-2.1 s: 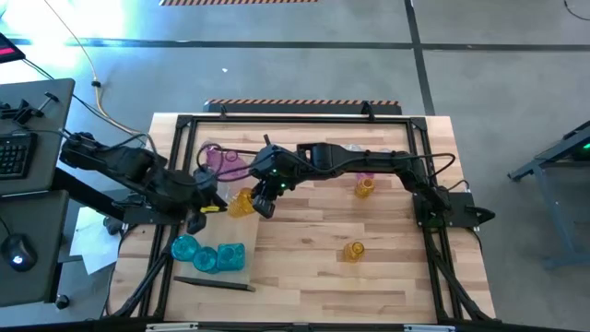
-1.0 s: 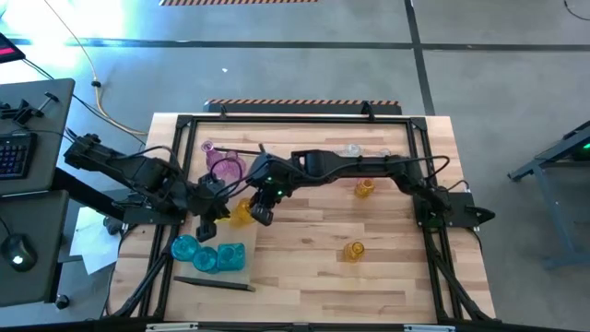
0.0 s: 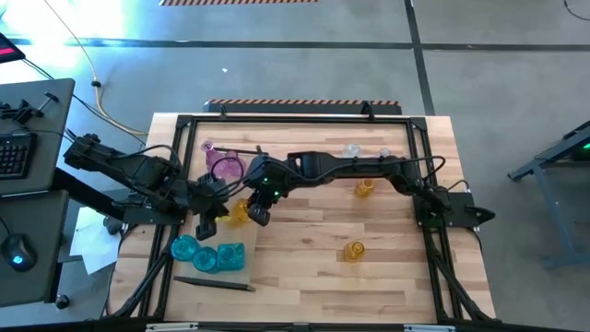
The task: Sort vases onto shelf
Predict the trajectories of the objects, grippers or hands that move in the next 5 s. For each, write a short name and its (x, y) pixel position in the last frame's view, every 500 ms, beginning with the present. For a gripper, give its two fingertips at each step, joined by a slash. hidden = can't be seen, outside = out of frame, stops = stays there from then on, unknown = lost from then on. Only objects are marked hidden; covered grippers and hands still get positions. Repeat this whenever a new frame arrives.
robot's left gripper: (228, 214)/(228, 217) (229, 212)/(229, 215) (232, 211)/(232, 214) (233, 211)/(233, 214) (231, 211)/(231, 214) (230, 208)/(230, 211) (228, 204)/(229, 207) (229, 201)/(229, 204) (212, 183)/(213, 185) stops
robot's right gripper: (247, 204)/(247, 202) (246, 202)/(246, 201) (245, 203)/(245, 202) (242, 205)/(243, 204) (243, 207)/(244, 204) (243, 208)/(244, 205) (243, 207)/(244, 204) (233, 199)/(235, 196) (254, 177)/(254, 177) (274, 213)/(274, 213) (270, 216)/(270, 216)

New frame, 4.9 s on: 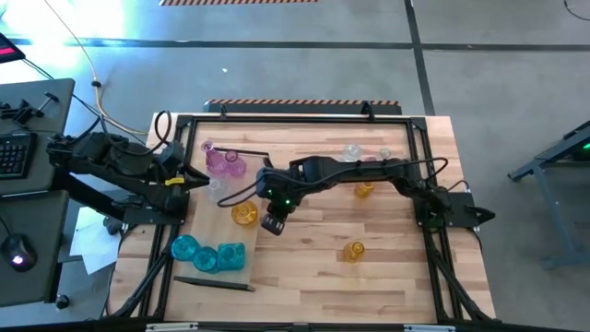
round amber glass vase: (244, 213) (244, 213) (242, 214) (234, 215) (229, 214) (223, 214) (220, 213) (216, 212) stops
robot's left gripper: (210, 180)/(210, 183) (211, 179)/(211, 182) (211, 179)/(211, 182) (211, 179)/(211, 182) (211, 179)/(211, 182) (213, 180)/(213, 183) (209, 178)/(209, 180) (209, 177)/(209, 180) (208, 178)/(208, 181) (217, 196)/(216, 199) (233, 199)/(232, 202)
robot's right gripper: (271, 217)/(271, 217) (262, 216)/(262, 216) (259, 217)/(259, 217) (252, 221)/(252, 221) (245, 223)/(245, 223) (236, 227)/(236, 227) (235, 216)/(235, 216) (229, 215)/(229, 215) (231, 212)/(231, 212) (244, 185)/(244, 185) (263, 154)/(263, 154)

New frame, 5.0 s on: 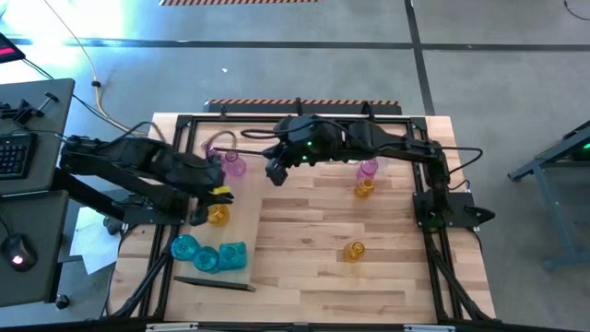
robot's left gripper: (233, 199)/(232, 202) (240, 202)/(239, 205) (234, 203)/(233, 206) (228, 207)/(227, 210) (221, 209)/(220, 212) (216, 210)/(215, 213) (227, 206)/(227, 209) (235, 187)/(235, 190) (227, 185)/(226, 188) (225, 185)/(224, 188) (221, 184)/(221, 187)
robot's right gripper: (263, 154)/(263, 154) (269, 159)/(269, 159) (284, 154)/(284, 154) stops

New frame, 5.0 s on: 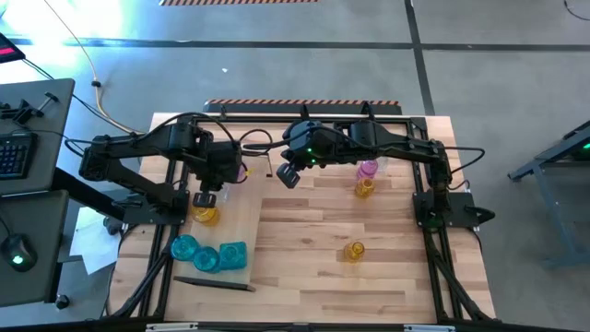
robot's left gripper: (221, 184)/(221, 187) (221, 184)/(221, 187) (221, 184)/(221, 187) (219, 184)/(219, 187) (232, 182)/(231, 186) (235, 186)/(235, 189) (233, 188)/(232, 191) (226, 190)/(225, 193) (242, 174)/(241, 178) (184, 119)/(185, 122) (239, 130)/(240, 134)
robot's right gripper: (282, 155)/(282, 155) (282, 156)/(282, 156) (282, 156)/(282, 156) (282, 156)/(282, 156) (281, 156)/(281, 156) (280, 156)/(280, 156) (280, 156)/(280, 156) (279, 156)/(279, 156) (279, 156)/(279, 156) (315, 148)/(315, 148) (327, 125)/(327, 125)

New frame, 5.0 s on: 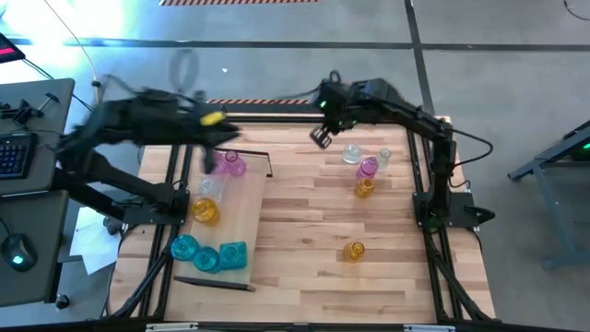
robot's left gripper: (239, 130)/(240, 134) (282, 155)/(282, 159) (332, 208)/(331, 212) (368, 215)/(367, 218) (367, 234)/(366, 238) (361, 232)/(359, 238) (363, 233)/(359, 244) (361, 238)/(356, 248) stops
robot's right gripper: (327, 125)/(327, 125) (351, 59)/(351, 59) (354, 72)/(354, 72) (359, 84)/(359, 84) (361, 96)/(361, 96) stops

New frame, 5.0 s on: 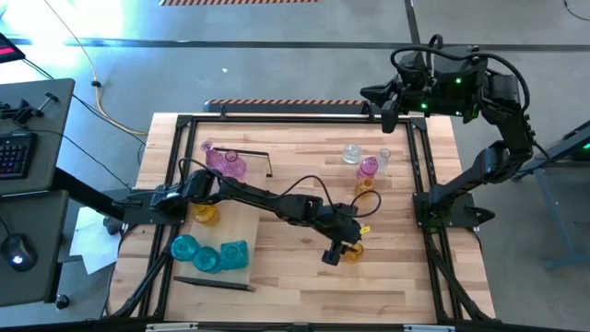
slim amber bottle vase: (353, 252) (352, 254) (352, 256) (351, 257) (351, 259) (363, 266) (369, 268) stops
robot's left gripper: (359, 241)/(355, 252) (358, 242)/(355, 251) (356, 248)/(355, 251) (355, 248)/(355, 250) (354, 251)/(352, 256) (353, 250)/(351, 254) (355, 243)/(355, 244) (356, 189)/(356, 189) (264, 131)/(264, 131) (218, 133)/(218, 134) (221, 148)/(221, 148)
robot's right gripper: (360, 92)/(360, 92) (360, 92)/(360, 92) (360, 92)/(360, 92) (360, 92)/(360, 92) (360, 92)/(360, 92) (360, 92)/(360, 92) (360, 103)/(360, 103) (363, 117)/(363, 117) (355, 181)/(360, 174) (339, 258)/(351, 249) (356, 262)/(367, 250)

